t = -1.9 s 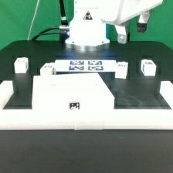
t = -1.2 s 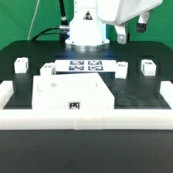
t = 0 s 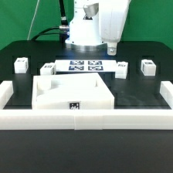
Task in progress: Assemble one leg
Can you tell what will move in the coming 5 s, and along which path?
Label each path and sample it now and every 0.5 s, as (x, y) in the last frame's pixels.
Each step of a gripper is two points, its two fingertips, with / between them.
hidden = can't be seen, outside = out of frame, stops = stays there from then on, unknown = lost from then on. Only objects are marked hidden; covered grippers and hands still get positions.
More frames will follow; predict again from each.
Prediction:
white square tabletop: (71, 91) (71, 91) (71, 91) (71, 91) (71, 91) (70, 92) (75, 93) (91, 94) (108, 95) (125, 95) (133, 96)
gripper: (113, 52)/(116, 41) (98, 60)/(96, 50) (78, 67)/(75, 59) (77, 75)/(74, 65) (75, 87)/(73, 77) (74, 83)/(73, 80) (74, 82)/(73, 81) (100, 83)/(100, 82) (110, 84)/(110, 83) (132, 85)/(131, 84) (134, 86)/(133, 84)

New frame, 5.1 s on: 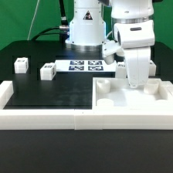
gripper: (134, 86)/(133, 84) (135, 91)/(132, 80) (136, 88)/(132, 77) (134, 61)/(131, 53) (128, 61)/(134, 52) (122, 57)/(142, 51) (133, 57)/(158, 54) (143, 59)/(167, 57) (142, 61)/(165, 58) (142, 61)/(164, 59) (140, 63)/(162, 61)

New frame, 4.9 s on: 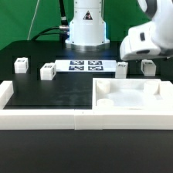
white table leg with tags: (148, 68) (148, 68) (148, 68) (149, 68) (149, 68) (151, 61) (153, 55) (153, 53) (159, 49) (164, 47) (164, 50)
gripper: (141, 61)/(162, 59) (137, 64)/(158, 63) (137, 67)/(158, 65) (143, 66)/(152, 66) (143, 65)/(152, 63) (144, 52)/(154, 51) (146, 54)/(156, 53) (147, 52)/(158, 50) (152, 47)/(163, 46) (156, 45)/(167, 43) (157, 50)/(169, 49)

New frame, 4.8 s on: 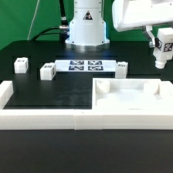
white table leg with tags: (165, 47) (164, 54) (163, 61) (165, 69) (169, 78) (169, 83) (167, 86) (166, 86) stops
gripper: (158, 46)/(169, 44) (157, 52)/(169, 50) (152, 60)/(165, 58) (159, 67)/(171, 65) (161, 78)/outside (162, 81)/outside (160, 85)/outside (157, 85)/(171, 82) (152, 86)/outside (151, 82)/outside (154, 73)/outside

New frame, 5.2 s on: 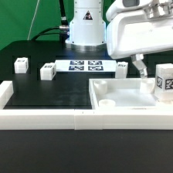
gripper: (147, 78)/outside (153, 78)/outside (153, 78)/outside (149, 76)/outside (149, 78)/outside (155, 77)/(170, 73) (158, 76)/outside (164, 75)/outside (157, 76)/outside (152, 80)/outside (158, 82)/outside

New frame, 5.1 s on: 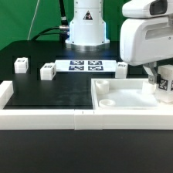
gripper: (158, 82)/outside (153, 84)/outside (157, 82)/(170, 79) (159, 82)/outside (165, 81)/outside (157, 81)/outside (152, 82)/outside (153, 85)/outside (156, 84)/outside (159, 83)/outside (158, 82)/outside

